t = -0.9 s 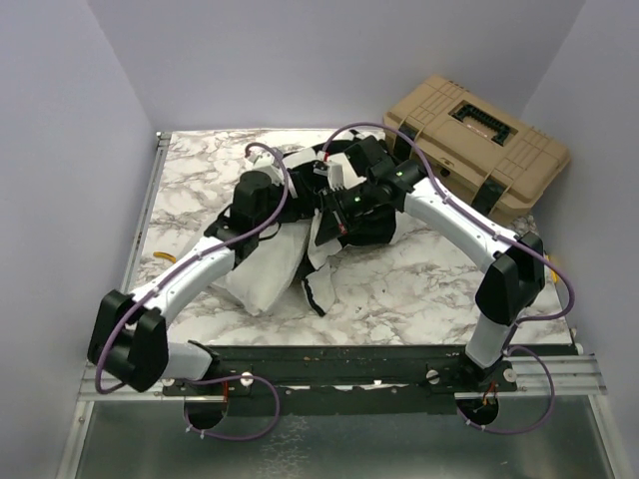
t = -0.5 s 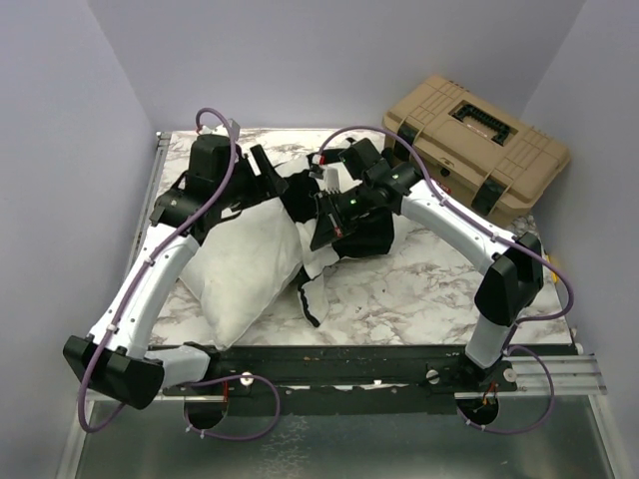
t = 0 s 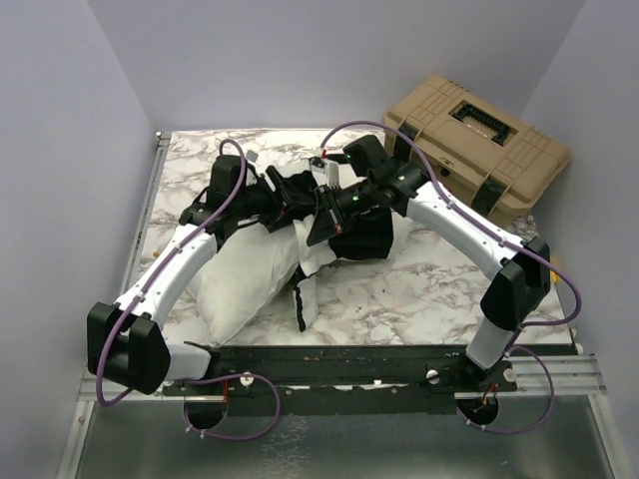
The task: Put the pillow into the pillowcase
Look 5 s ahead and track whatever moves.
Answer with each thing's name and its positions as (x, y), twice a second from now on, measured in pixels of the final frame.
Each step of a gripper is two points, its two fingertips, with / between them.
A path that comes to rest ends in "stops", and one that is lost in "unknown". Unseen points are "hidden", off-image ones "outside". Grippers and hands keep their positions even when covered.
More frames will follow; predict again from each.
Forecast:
white pillow: (260, 255) (268, 257) (266, 259) (264, 259) (272, 255) (274, 254) (267, 209) (269, 195) (274, 192) (274, 199) (280, 254)
black and white checkered pillowcase: (341, 220) (341, 226) (344, 234) (346, 239) (354, 240) (357, 235) (367, 210) (379, 207) (391, 212) (391, 206) (372, 198)
robot's left gripper: (301, 215)/(313, 201) (296, 204)/(296, 204) (298, 218)/(298, 218) (318, 226)/(318, 226) (261, 200)/(296, 199) (269, 210)/(282, 209) (306, 154)/(306, 154) (321, 139)/(321, 139) (355, 151)/(355, 151) (341, 161)/(341, 161) (293, 188)/(293, 188)
robot's right gripper: (308, 243)/(308, 243) (312, 199)/(330, 199) (285, 193)/(309, 199) (291, 228)/(294, 228) (307, 210)/(307, 210) (301, 192)/(301, 192) (278, 166)/(278, 166) (286, 143)/(286, 143) (296, 140)/(296, 140) (310, 133)/(310, 133) (289, 147)/(289, 147)

